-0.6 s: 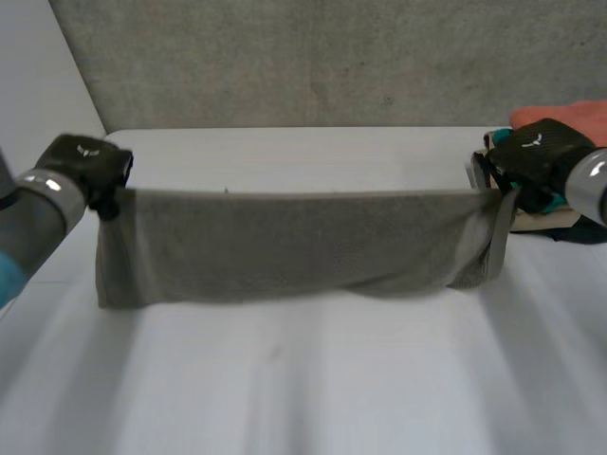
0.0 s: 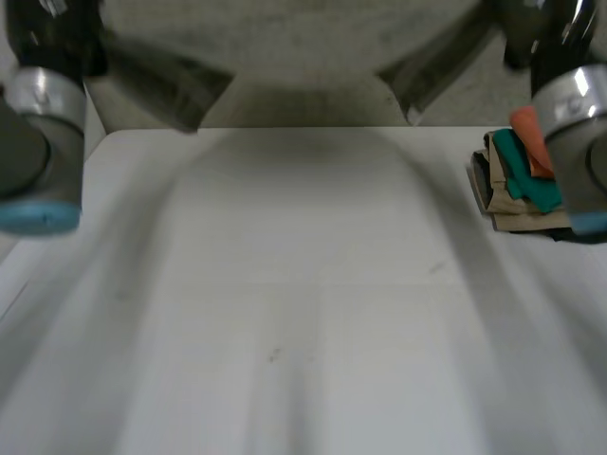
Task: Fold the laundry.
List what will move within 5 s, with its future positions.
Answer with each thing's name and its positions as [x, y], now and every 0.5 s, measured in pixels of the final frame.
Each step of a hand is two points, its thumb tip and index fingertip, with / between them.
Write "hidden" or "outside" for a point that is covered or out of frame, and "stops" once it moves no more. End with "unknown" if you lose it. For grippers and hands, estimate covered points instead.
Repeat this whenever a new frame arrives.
grey towel: [299, 49] [310, 141] [319, 220] [315, 216] [307, 212] [299, 209] [319, 264] [320, 279] [321, 272] [319, 271] [310, 276]
left black robot hand: [99, 64]/[101, 38] [122, 139]/[126, 111] [142, 202]/[147, 173] [136, 181]/[142, 149] [136, 188]/[143, 158] [136, 194]/[144, 168] [124, 271]/[140, 245] [157, 241]/[177, 201] [175, 236]/[198, 162] [181, 256]/[207, 174] [170, 257]/[193, 170]
right black robot hand: [512, 62]/[497, 24] [501, 163]/[484, 119] [490, 257]/[472, 207] [487, 294]/[462, 241] [478, 270]/[459, 232] [468, 246]/[457, 224] [516, 262]/[494, 239] [479, 235]/[457, 198] [497, 275]/[470, 225] [512, 292]/[494, 263] [398, 307]/[379, 285]

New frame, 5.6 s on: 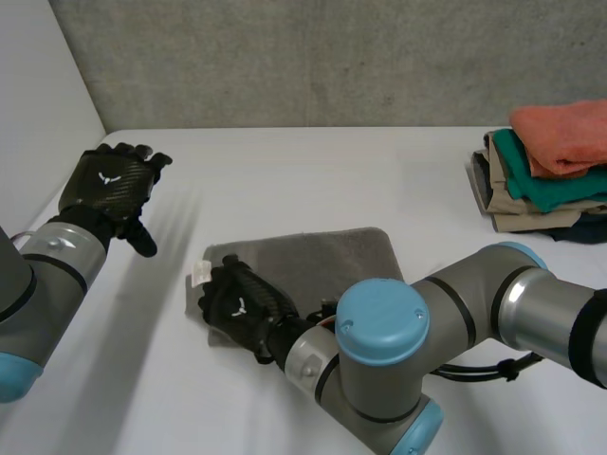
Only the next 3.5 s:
grey towel: [298, 284] [302, 286] [273, 297] [266, 300] [267, 300] [267, 300] [265, 289] [263, 281]
left black robot hand: [151, 252]/[169, 160] [163, 250]/[183, 156] [157, 239]/[176, 142] [181, 238]/[201, 141] [212, 239]/[235, 143] [273, 246]/[329, 149] [287, 245]/[365, 160] [282, 243]/[364, 167]
right black robot hand: [226, 332]/[203, 309] [383, 306]/[358, 270] [254, 350]/[228, 328] [254, 338]/[222, 298] [304, 309]/[266, 242] [314, 338]/[267, 265] [289, 330]/[253, 277] [279, 306]/[252, 264]

